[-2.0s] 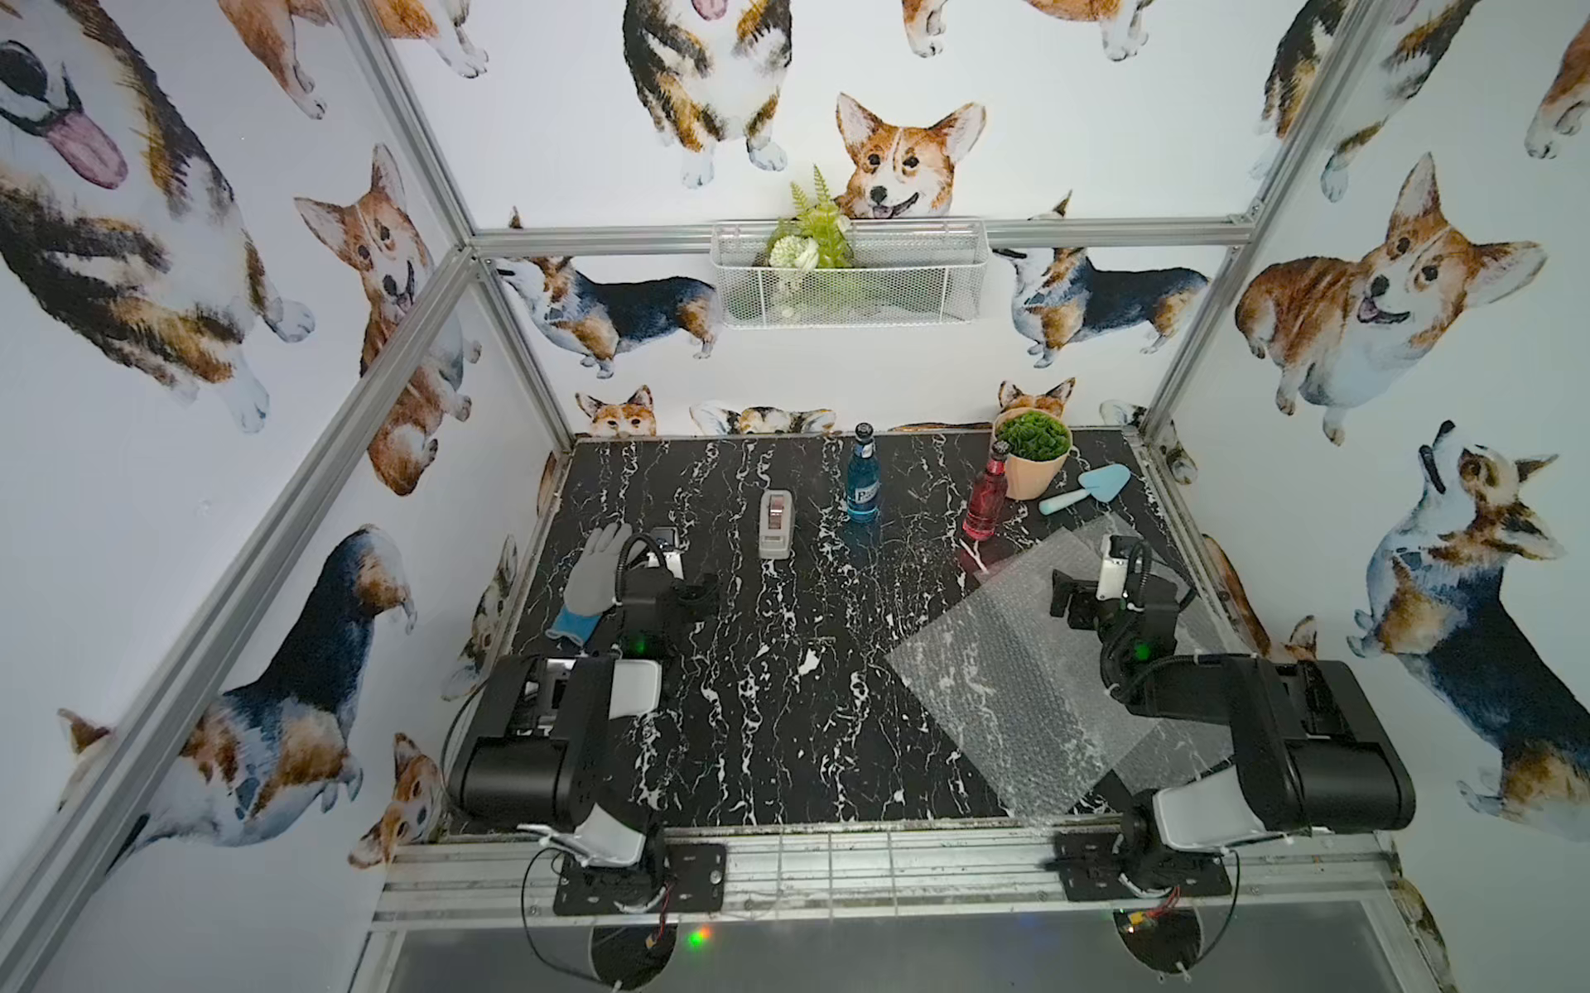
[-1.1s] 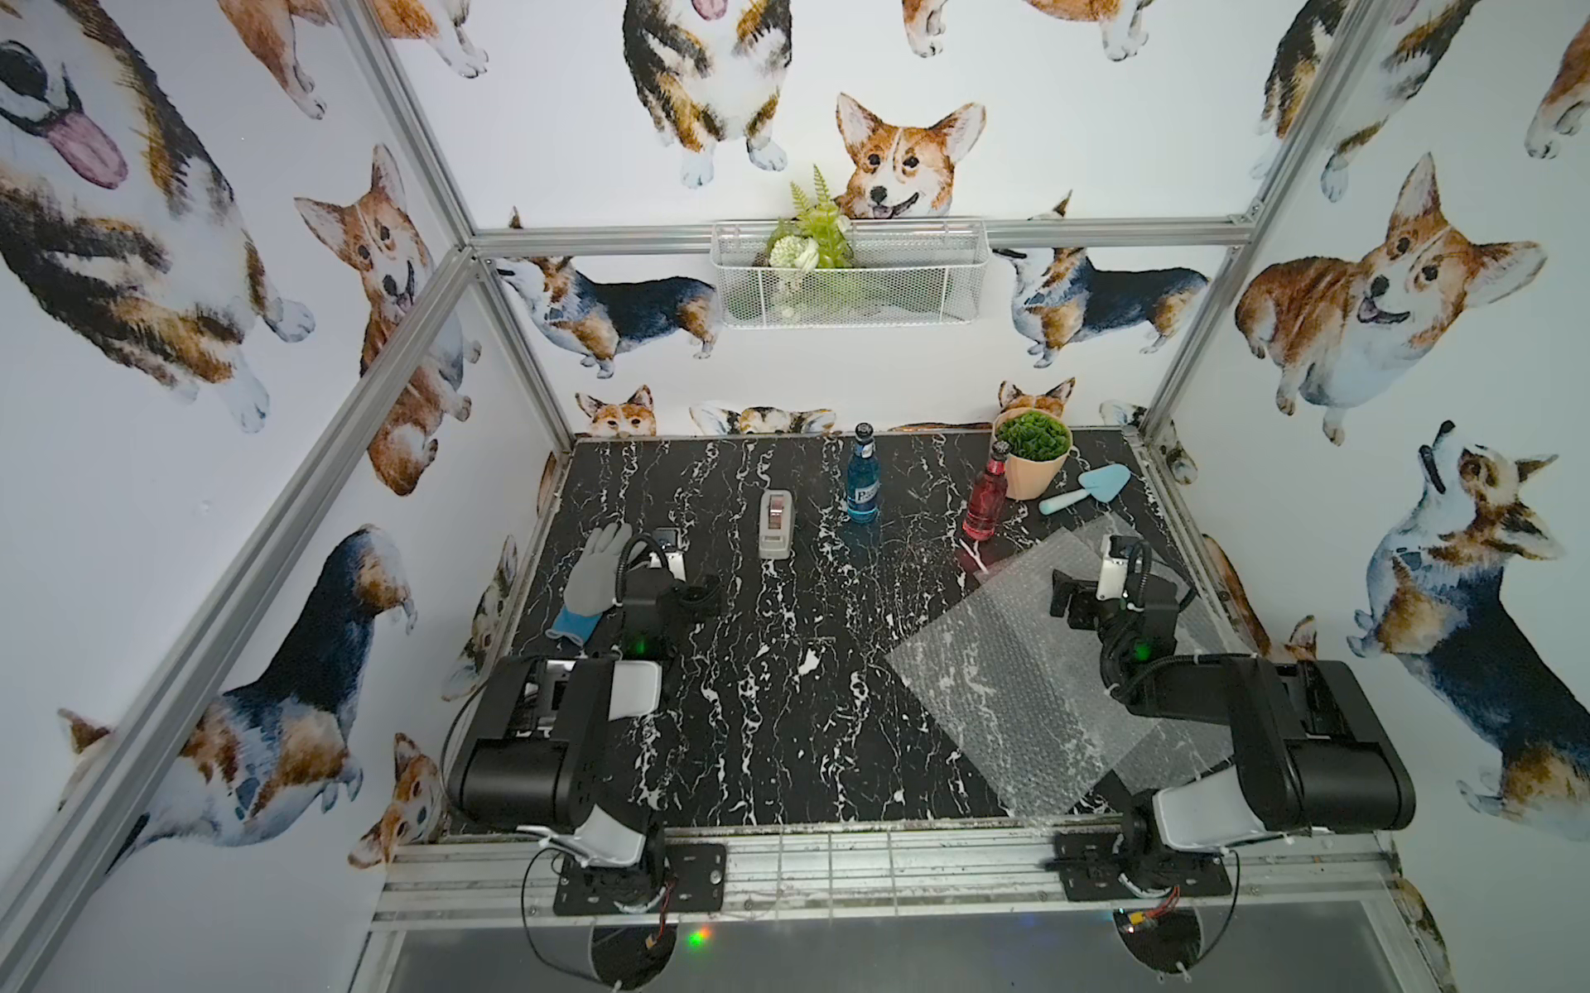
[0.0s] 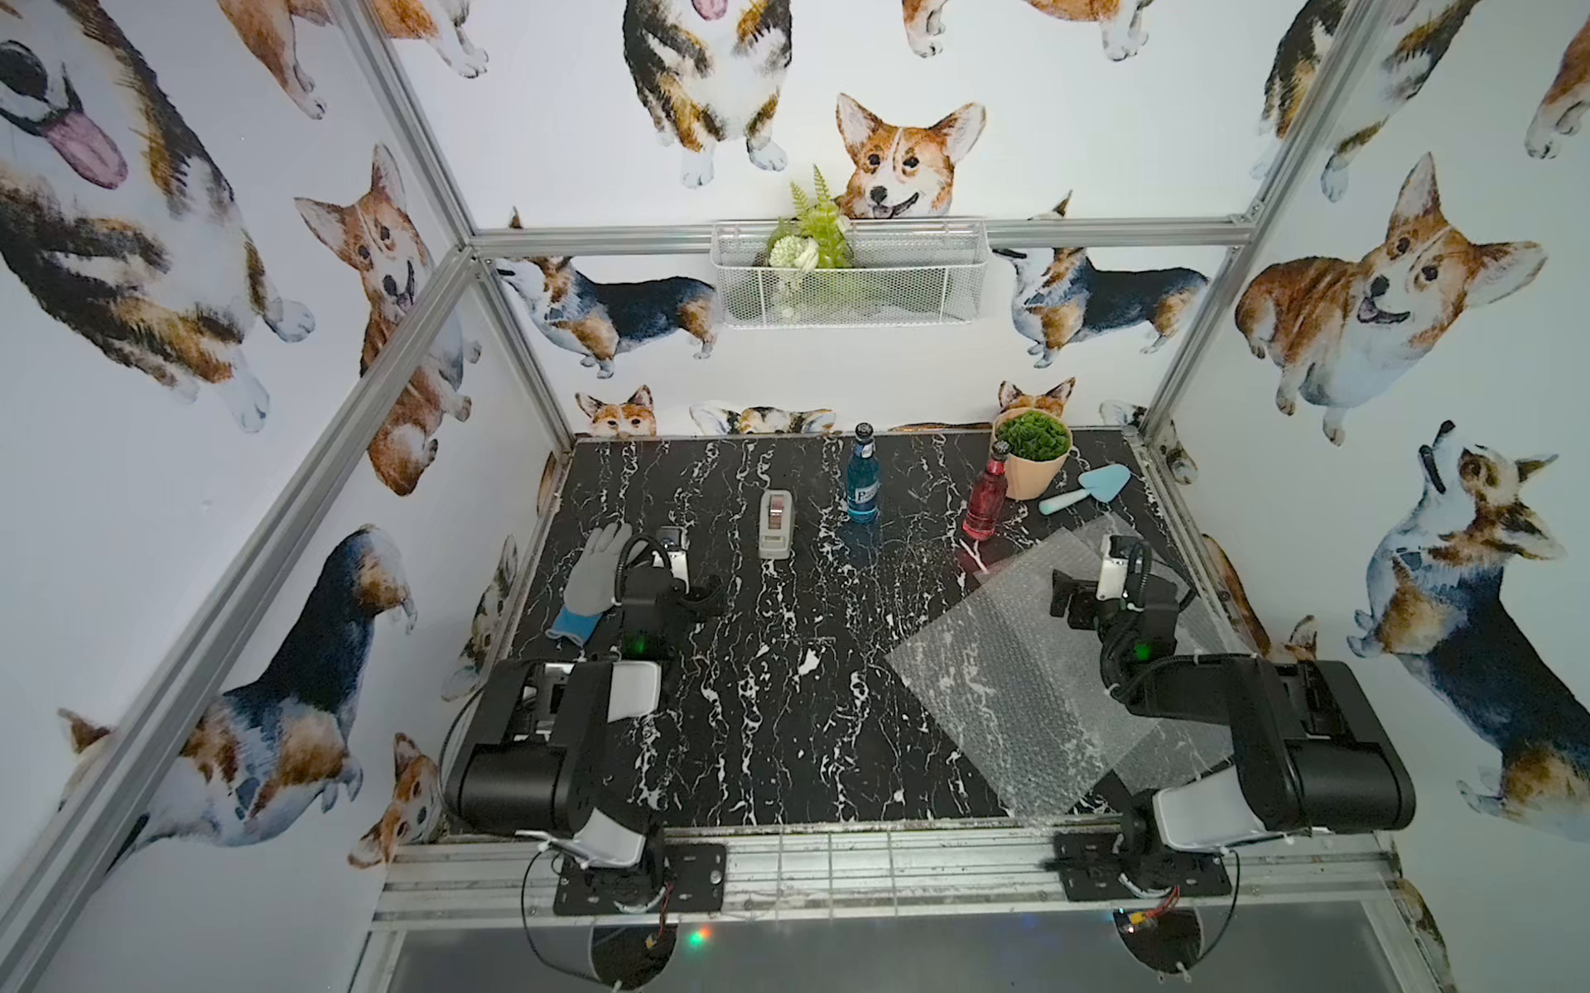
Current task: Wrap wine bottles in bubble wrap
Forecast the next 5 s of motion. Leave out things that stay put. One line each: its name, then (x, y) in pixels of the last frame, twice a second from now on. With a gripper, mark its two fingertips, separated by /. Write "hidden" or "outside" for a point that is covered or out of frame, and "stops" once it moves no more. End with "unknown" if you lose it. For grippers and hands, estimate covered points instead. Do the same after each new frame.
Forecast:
bubble wrap sheet: (1048, 665) (1048, 665) (1048, 665) (1048, 665) (1048, 665) (1048, 665) (1048, 665) (1048, 665) (1048, 665) (1031, 670) (968, 671)
left gripper: (723, 611)/(723, 578) (725, 608)/(725, 576) (758, 578)/(760, 539) (832, 626)/(835, 591) (847, 628)/(850, 601) (850, 631)/(852, 606) (852, 631)/(855, 606) (854, 632)/(857, 608) (857, 635)/(859, 612) (837, 627)/(840, 603) (772, 615)/(774, 593)
right gripper: (1051, 613)/(1053, 573) (1053, 608)/(1058, 568) (1081, 571)/(1081, 529) (1155, 636)/(1125, 596) (1108, 586)/(1084, 556) (1075, 551)/(1053, 519) (1066, 551)/(1046, 526) (1064, 551)/(1046, 528) (1059, 543)/(1050, 531) (1038, 537)/(1034, 526) (943, 524)/(943, 512)

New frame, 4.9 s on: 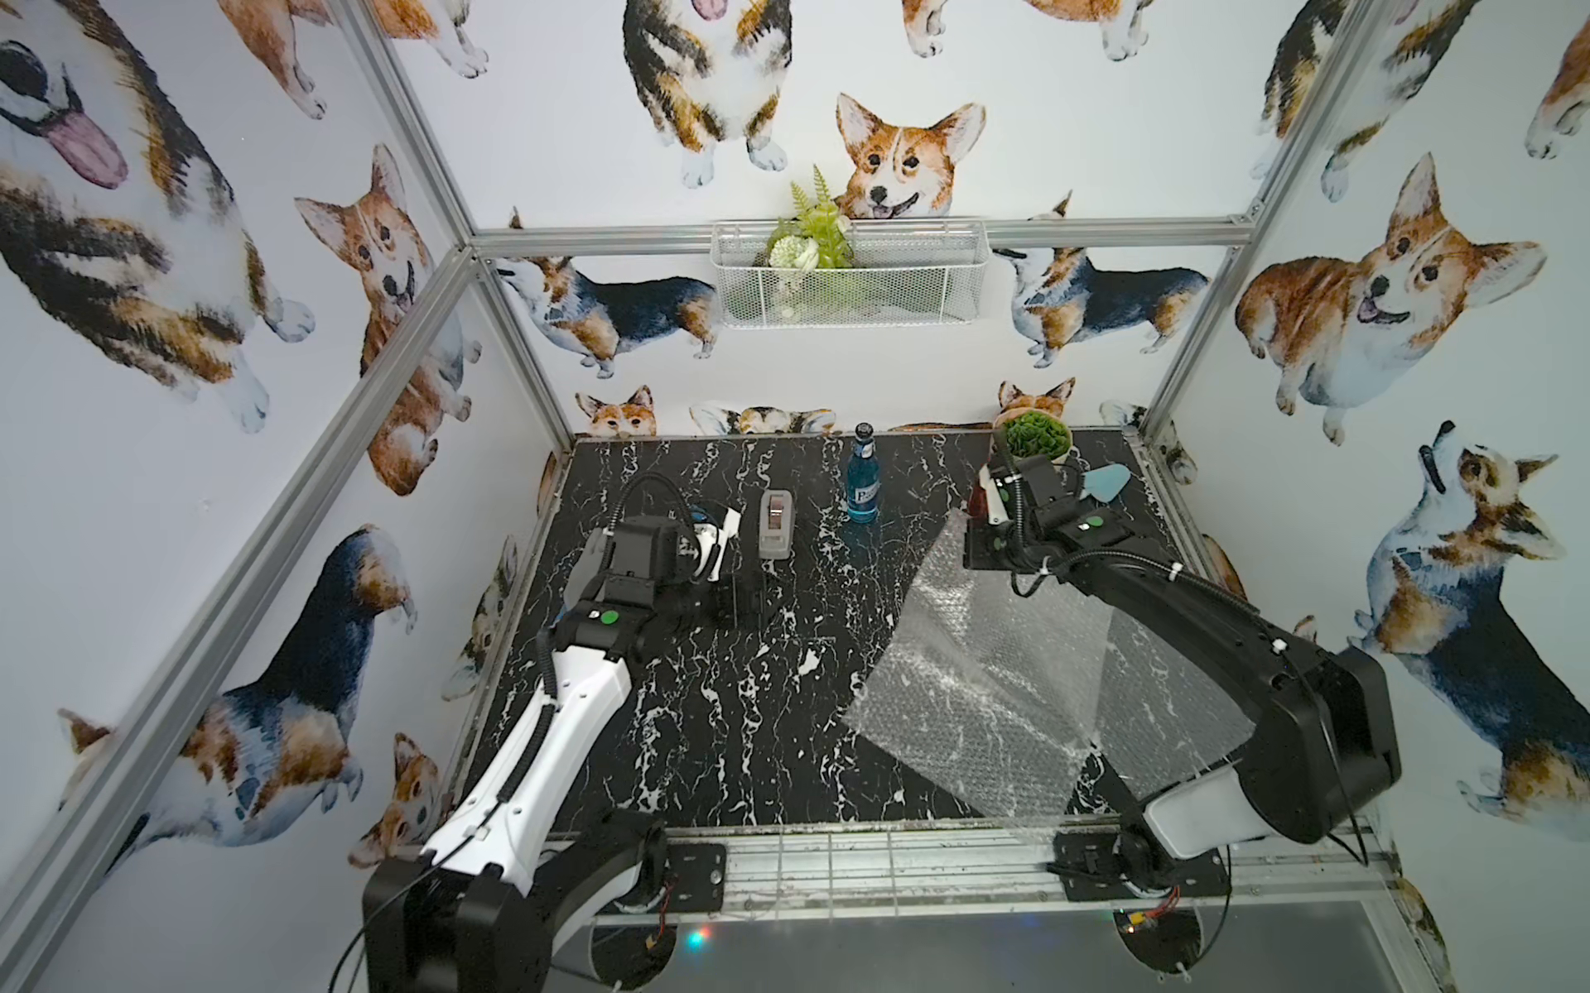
bubble wrap sheet: (984, 678) (904, 645) (897, 663) stops
red bottle: (986, 496) (986, 496) (986, 496) (986, 496) (986, 496) (986, 496) (988, 495) (986, 503) (973, 514) (951, 562) (936, 651)
left gripper: (778, 613)/(780, 591) (748, 623)/(750, 601) (755, 631)/(758, 611) (763, 643)/(765, 623) (830, 638)/(830, 626) (838, 629)/(838, 616) (844, 621)/(844, 609) (845, 621)/(845, 608) (845, 620)/(845, 607) (847, 622)/(847, 609) (826, 630)/(826, 617)
right gripper: (966, 529)/(966, 516) (850, 506)/(850, 494) (817, 531)/(817, 516) (892, 531)/(892, 499) (984, 544)/(984, 504) (976, 530)/(982, 496) (973, 518)/(983, 492) (972, 524)/(984, 499) (960, 535)/(975, 511) (937, 585)/(960, 568) (928, 674)/(950, 650)

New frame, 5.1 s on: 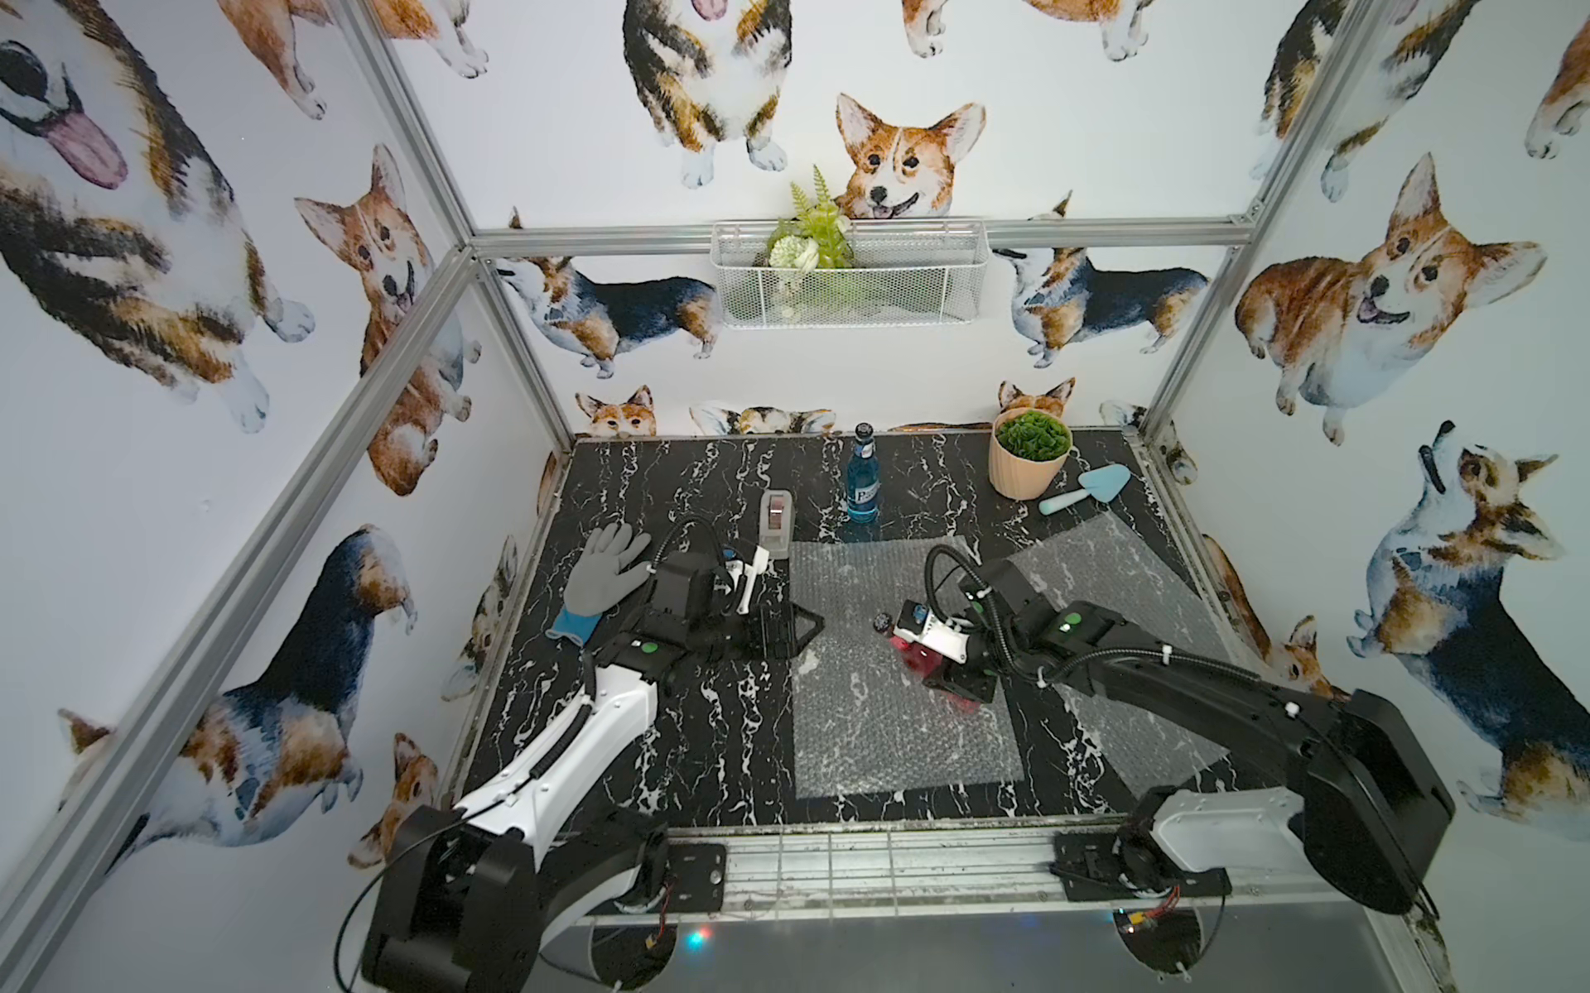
red bottle: (934, 663) (912, 690) stops
left gripper: (822, 631)/(822, 618) (780, 648)/(780, 636) (780, 652)/(780, 639) (782, 653)/(782, 640) (790, 644)/(790, 631) (814, 644)/(814, 632) (833, 634)/(833, 624) stops
right gripper: (927, 685)/(949, 660) (914, 710)/(924, 680) (910, 724)/(920, 686) (917, 726)/(921, 688) (925, 730)/(922, 689) (929, 740)/(926, 702) (952, 783)/(949, 753) (973, 820)/(966, 795) (965, 815)/(959, 797) (950, 756)/(945, 741) (942, 716)/(937, 701)

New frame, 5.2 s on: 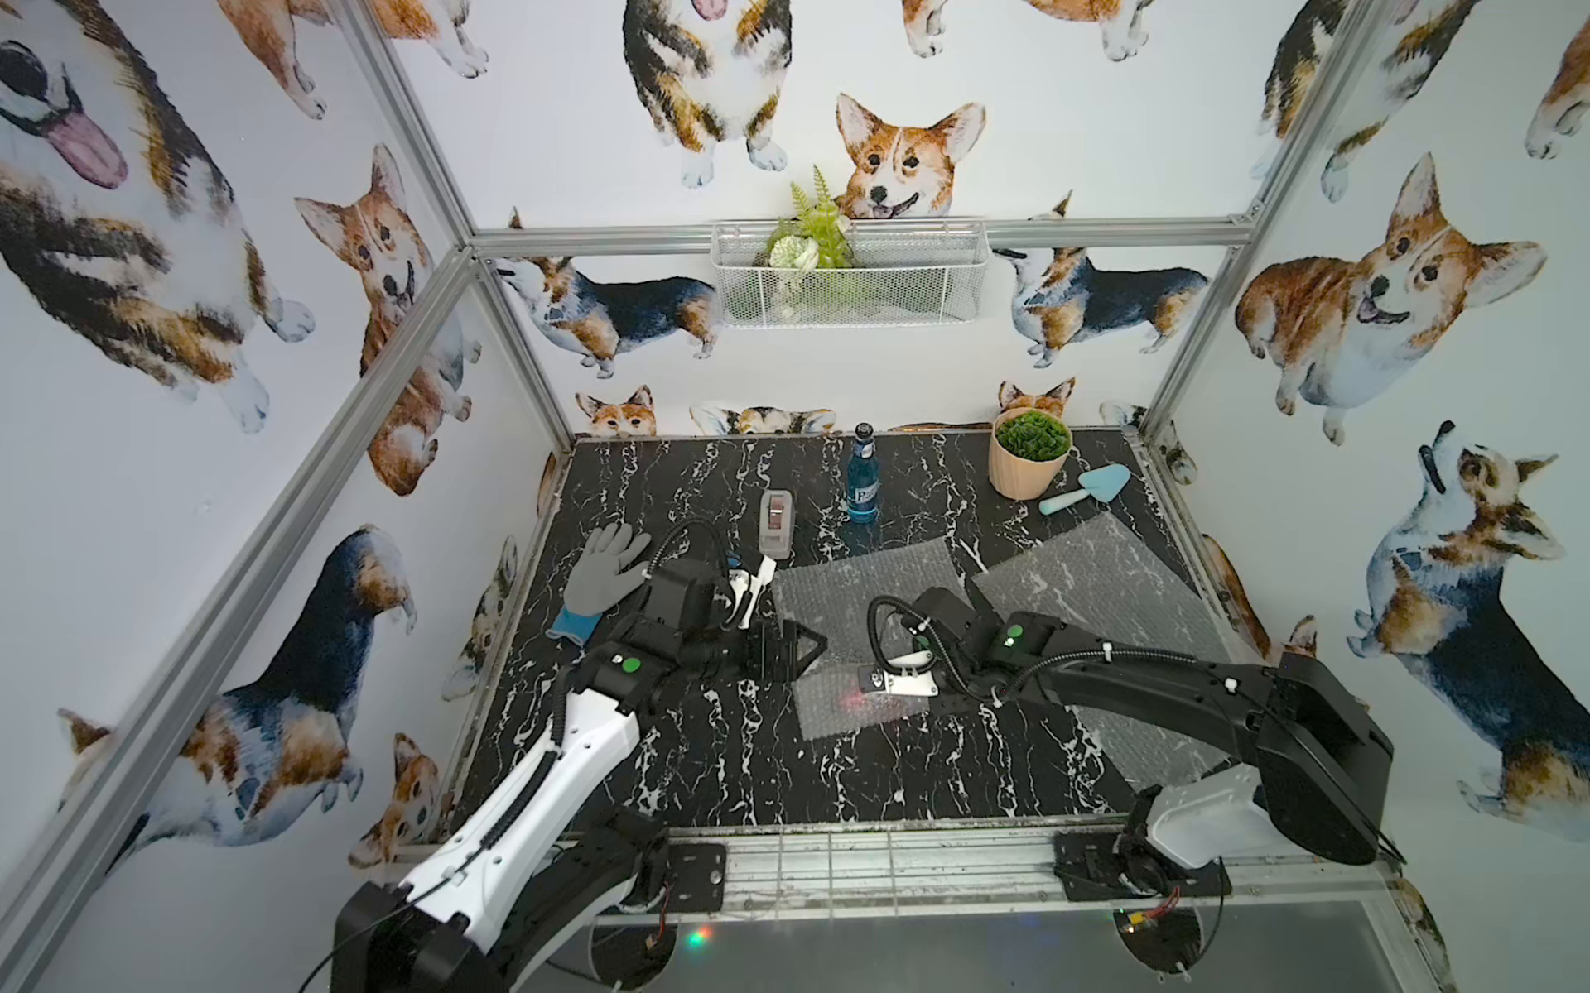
left gripper: (827, 648)/(827, 636) (825, 705)/(833, 686) (836, 739)/(851, 715) (850, 758)/(870, 731) (862, 750)/(885, 725) (860, 725)/(880, 703) (859, 717)/(881, 695) (857, 717)/(881, 695) (848, 712)/(877, 688) (831, 702)/(864, 673) (797, 678)/(829, 643)
right gripper: (939, 698)/(934, 683) (927, 676)/(924, 661) (923, 667)/(920, 652) (922, 660)/(919, 645) (922, 660)/(919, 645) (937, 637)/(934, 618) (974, 644)/(968, 624) (995, 692)/(990, 667) (974, 698)/(969, 675) (955, 698)/(949, 678) (946, 699)/(941, 679)

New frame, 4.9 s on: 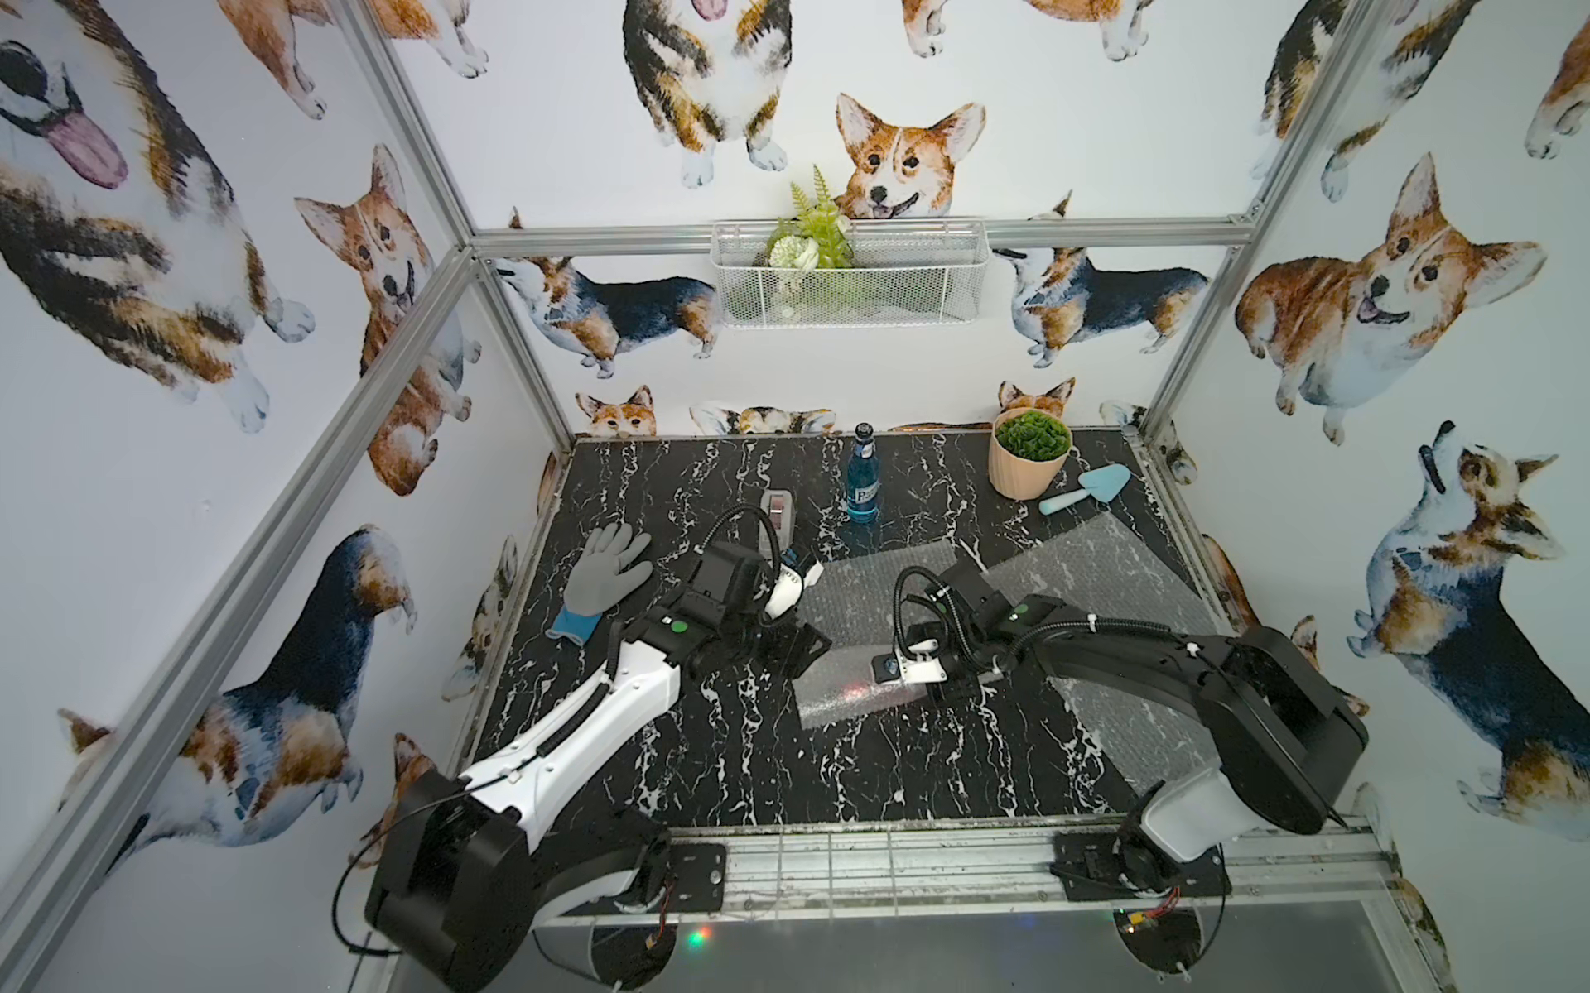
left gripper: (798, 678)/(830, 643) (792, 678)/(827, 643) (786, 678)/(822, 642) (782, 694)/(818, 659) (801, 757)/(828, 729) (848, 742)/(860, 706) (854, 730)/(863, 698) (860, 717)/(866, 691) (866, 700)/(871, 675) stops
right gripper: (947, 698)/(942, 678) (942, 703)/(937, 683) (922, 708)/(921, 687) (905, 711)/(907, 689) (900, 705)/(900, 683) (905, 690)/(908, 671) (922, 679)/(926, 660) (940, 667)/(944, 650) (975, 706)/(978, 684) (969, 732)/(969, 708) (937, 725)/(937, 703)

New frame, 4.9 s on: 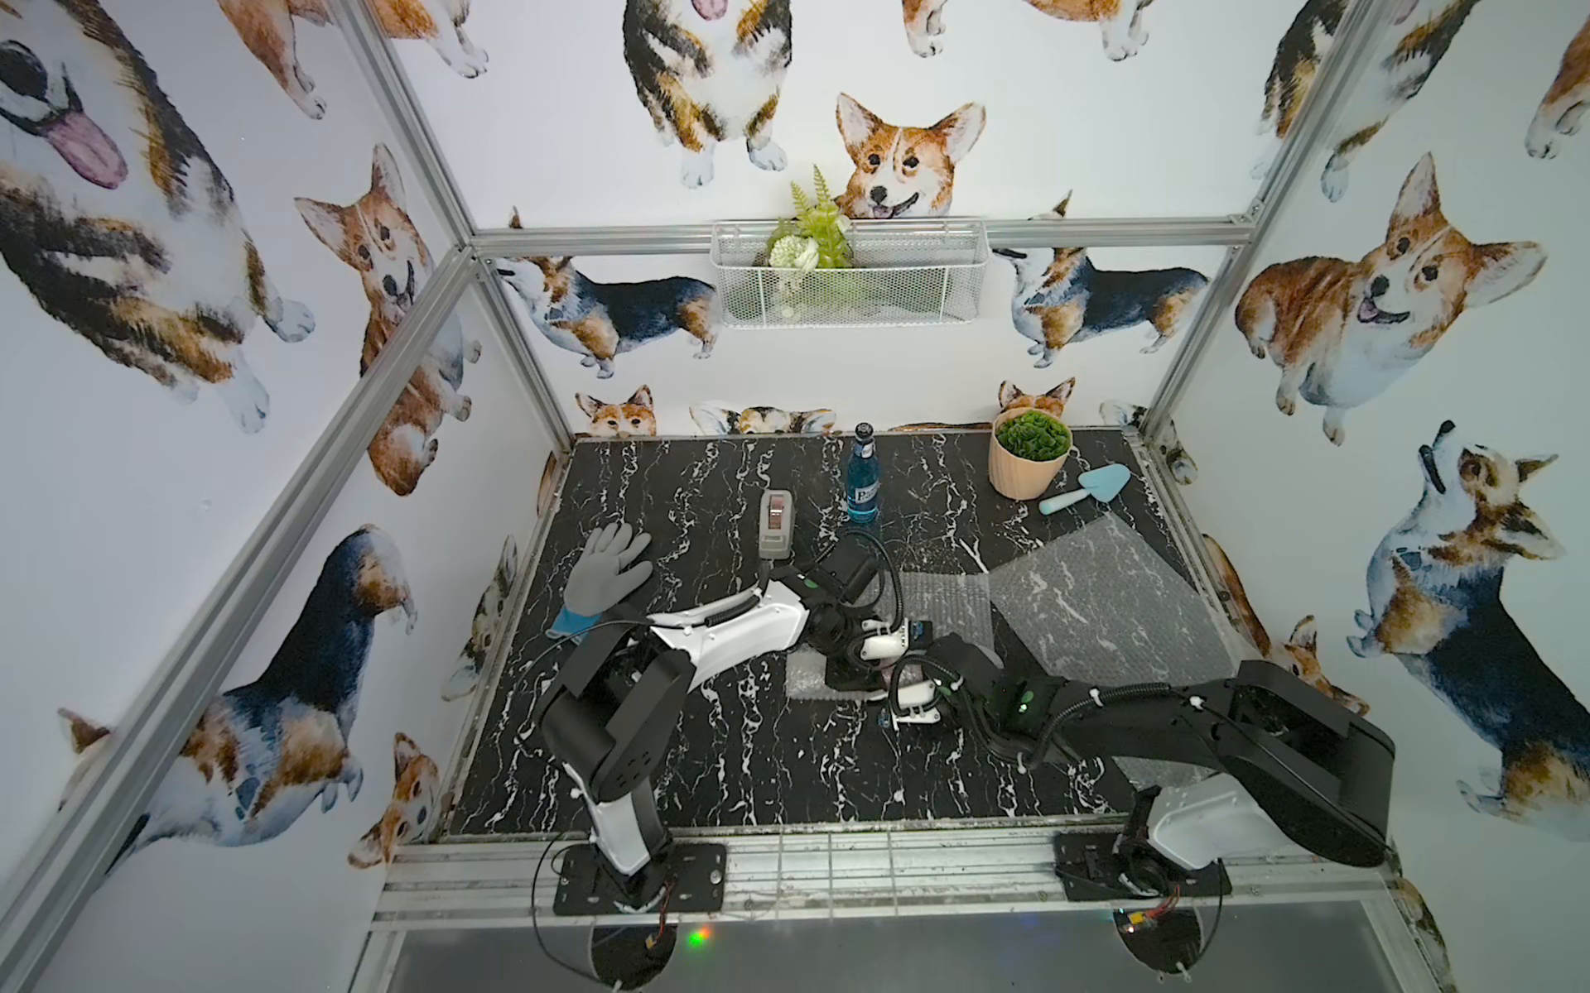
left gripper: (870, 690)/(874, 665) (862, 683)/(877, 663) (785, 675)/(815, 650) (803, 729)/(832, 706) (853, 745)/(865, 713) (870, 717)/(877, 690) (874, 710)/(882, 685) (882, 695)/(887, 670) (887, 688)/(892, 663) (882, 686)/(889, 663) (873, 672)/(887, 656)
right gripper: (937, 727)/(937, 705) (939, 717)/(939, 695) (902, 695)/(907, 678) (904, 697)/(907, 677) (905, 687)/(908, 667) (919, 673)/(922, 653) (924, 678)/(924, 658) (976, 688)/(986, 670) (976, 732)/(979, 710) (962, 717)/(963, 694) (952, 704)/(954, 682)

